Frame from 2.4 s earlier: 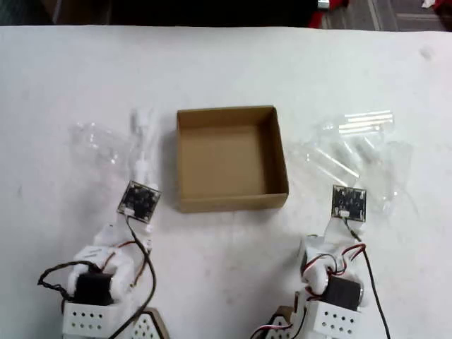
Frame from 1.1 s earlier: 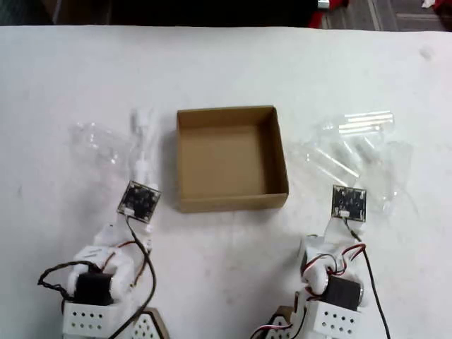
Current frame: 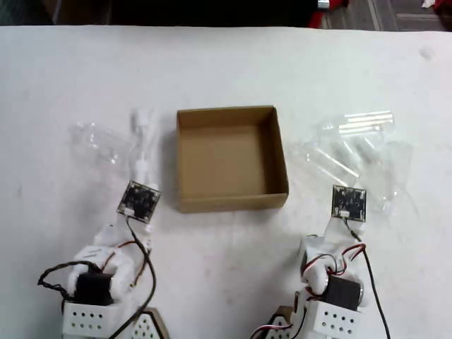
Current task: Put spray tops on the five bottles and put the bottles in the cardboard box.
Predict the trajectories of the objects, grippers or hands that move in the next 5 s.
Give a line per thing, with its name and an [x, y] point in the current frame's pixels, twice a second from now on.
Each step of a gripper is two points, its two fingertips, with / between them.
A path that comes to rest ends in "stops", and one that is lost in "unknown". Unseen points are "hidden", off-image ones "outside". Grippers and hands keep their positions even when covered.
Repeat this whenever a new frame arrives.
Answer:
left gripper: [132, 198]/[138, 201] [131, 197]/[137, 199] [130, 195]/[136, 197] [130, 195]/[136, 197] [123, 195]/[129, 197] [84, 194]/[90, 194] [58, 197]/[66, 197] [66, 176]/[81, 179] [77, 165]/[99, 172] [88, 155]/[117, 166] [91, 148]/[119, 161]
right gripper: [337, 200]/[343, 201] [334, 190]/[340, 191] [331, 179]/[337, 180] [307, 169]/[312, 170] [264, 162]/[270, 162] [282, 162]/[287, 162] [285, 161]/[291, 160] stops

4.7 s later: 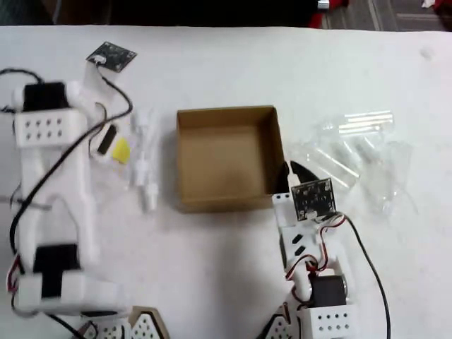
clear plastic bottle: [105, 162] [105, 162] [106, 163] [118, 156] [134, 148] [161, 141] [190, 134] [213, 129] [209, 132] [196, 130] [193, 128]
left gripper: [93, 150]/[124, 163] [90, 147]/[116, 160] [96, 151]/[116, 162] [106, 140]/[125, 149] [118, 125]/[137, 133] [144, 121]/[163, 128] [174, 119]/[193, 127] [197, 118]/[215, 126] [192, 121]/[208, 129] [180, 119]/[196, 127] [177, 115]/[195, 124]
right gripper: [285, 161]/[291, 160] [285, 161]/[291, 160] [285, 161]/[291, 160] [285, 161]/[291, 160] [285, 161]/[291, 160] [289, 160]/[295, 159] [295, 158]/[300, 157] [299, 156]/[304, 155] stops

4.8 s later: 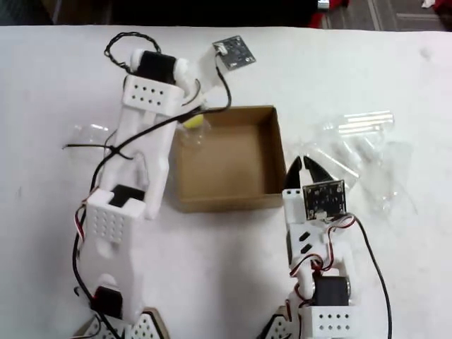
left gripper: [178, 119]/[194, 127] [175, 109]/[197, 119] [130, 61]/[159, 73] [62, 107]/[85, 102] [55, 126]/[75, 115] [65, 132]/[82, 120] [74, 139]/[90, 124] [75, 139]/[89, 124] [74, 139]/[86, 125] [75, 140]/[84, 128] [77, 122]/[86, 112]

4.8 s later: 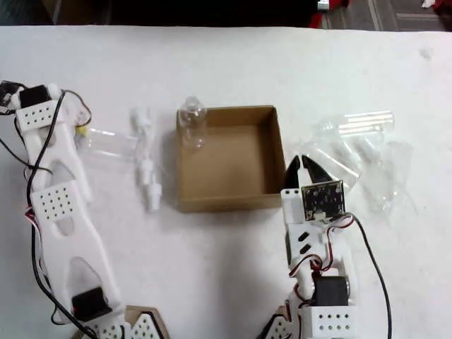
clear plastic bottle: [107, 143] [106, 121] [106, 98] [102, 91] [101, 121] [125, 153] [162, 153] [191, 149] [200, 150] [203, 156] [207, 166]
left gripper: [76, 141]/[83, 130] [79, 94]/[90, 85] [82, 47]/[97, 41] [78, 19]/[98, 19] [80, 45]/[103, 52] [111, 87]/[130, 92] [153, 100]/[168, 105] [194, 112]/[207, 118] [204, 113]/[216, 119] [205, 125]/[217, 130] [206, 133]/[224, 141]

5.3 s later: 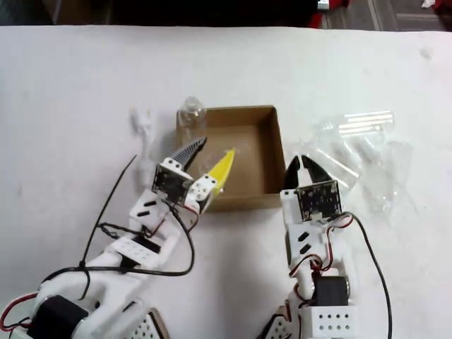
left gripper: [206, 137]/[234, 148] [206, 137]/[235, 149] [200, 135]/[230, 145] [164, 128]/[188, 135] [127, 122]/[145, 125] [99, 118]/[112, 118] [103, 122]/[116, 121] [105, 122]/[118, 121] [113, 120]/[127, 120] stops
right gripper: [297, 155]/[302, 155] [297, 155]/[302, 155] [297, 155]/[302, 155] [295, 155]/[302, 154] [294, 155]/[301, 154] [293, 156]/[302, 153] [295, 151]/[312, 144] [320, 129]/[339, 117] [337, 129]/[344, 110] [343, 131]/[345, 110] [343, 136]/[344, 114]

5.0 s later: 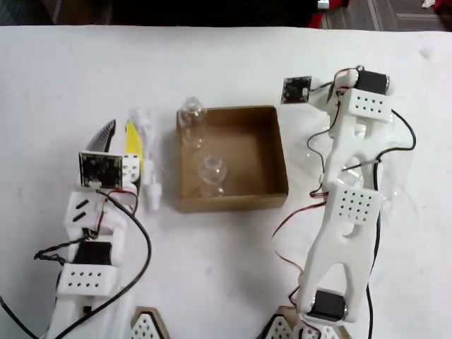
right gripper: [343, 136]/[344, 114] [338, 141]/[338, 119] [338, 138]/[339, 119] [335, 128]/[339, 110] [354, 138]/[355, 119] [349, 139]/[350, 121] [346, 137]/[348, 120] [344, 136]/[346, 119] [341, 138]/[343, 121] [338, 137]/[340, 122] [338, 135]/[339, 121]

